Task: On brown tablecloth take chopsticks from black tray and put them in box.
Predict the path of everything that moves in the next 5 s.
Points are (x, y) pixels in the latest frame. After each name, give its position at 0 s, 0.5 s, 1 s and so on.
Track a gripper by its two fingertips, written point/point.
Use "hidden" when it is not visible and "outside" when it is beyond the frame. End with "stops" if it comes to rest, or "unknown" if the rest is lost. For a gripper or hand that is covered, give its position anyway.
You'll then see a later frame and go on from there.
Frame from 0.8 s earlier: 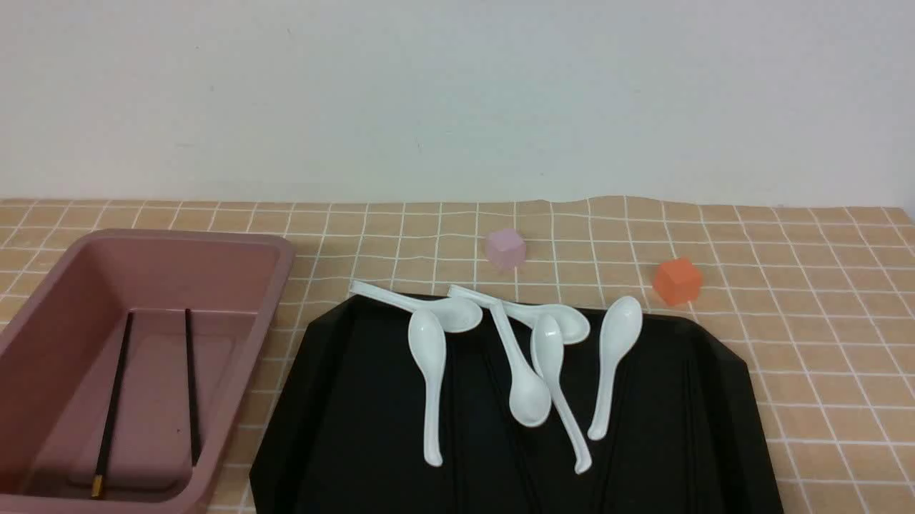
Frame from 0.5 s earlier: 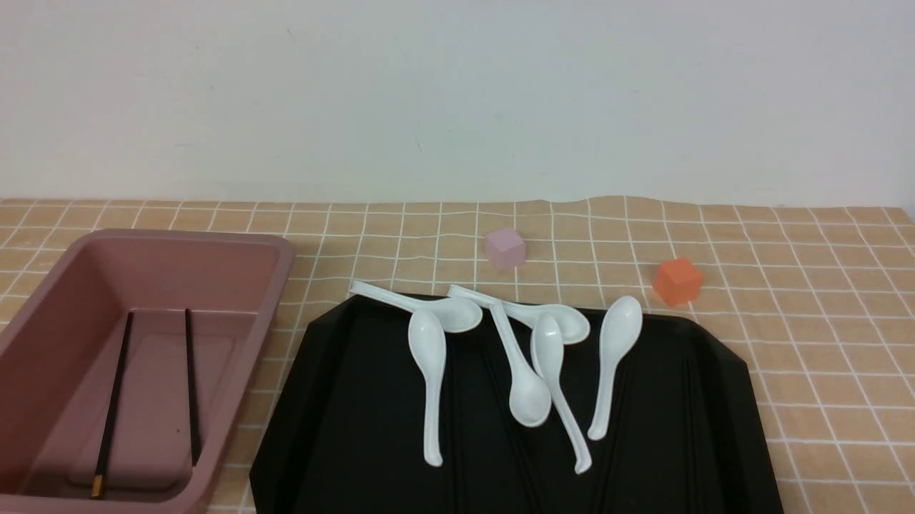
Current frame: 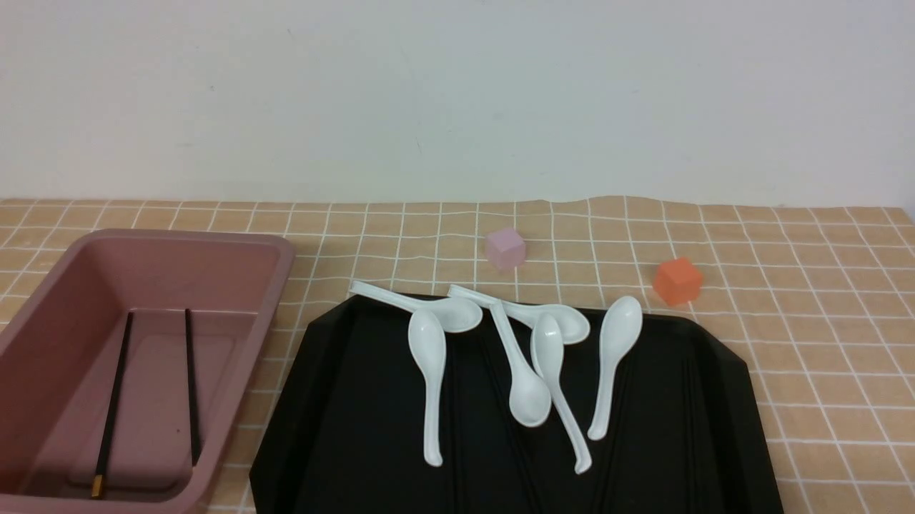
black chopstick with gold band: (456, 433) (456, 433) (456, 433) (456, 433) (456, 433) (456, 433) hidden hidden (349, 267) (108, 316) (88, 346)
black chopstick with gold band: (510, 433) (510, 433) (510, 433) (510, 433) (510, 433) (510, 433) (498, 419) (436, 351) (374, 282) (116, 316) (94, 346)
robot's left gripper: outside outside outside (74, 482)/(74, 482) outside outside outside outside (415, 376)/(436, 374) (42, 417)/(67, 413) (87, 406)/(106, 400)

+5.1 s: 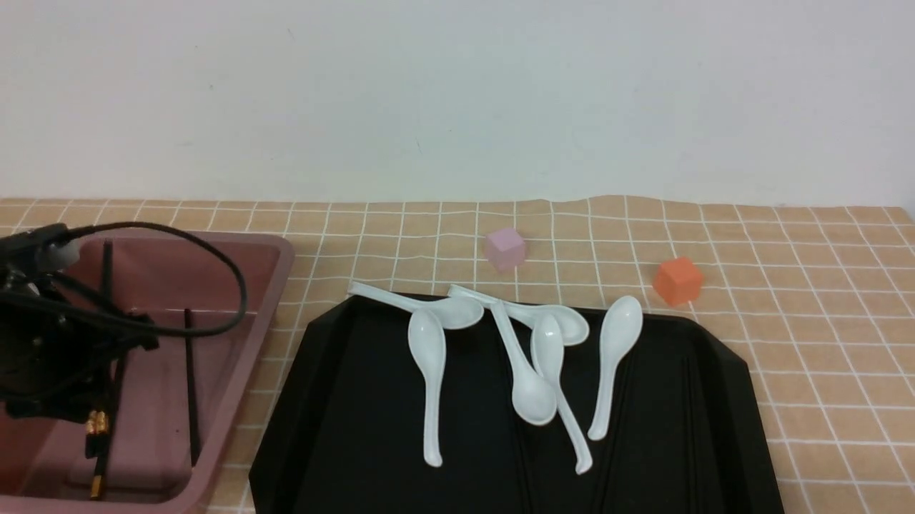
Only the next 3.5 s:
black chopstick with gold band: (99, 350) (116, 385) (126, 405) stops
black chopstick with gold band: (104, 350) (142, 384) (164, 404) stops
robot's left gripper: (91, 411)/(114, 404) (77, 393)/(96, 387) (41, 464)/(41, 464) outside outside outside stops

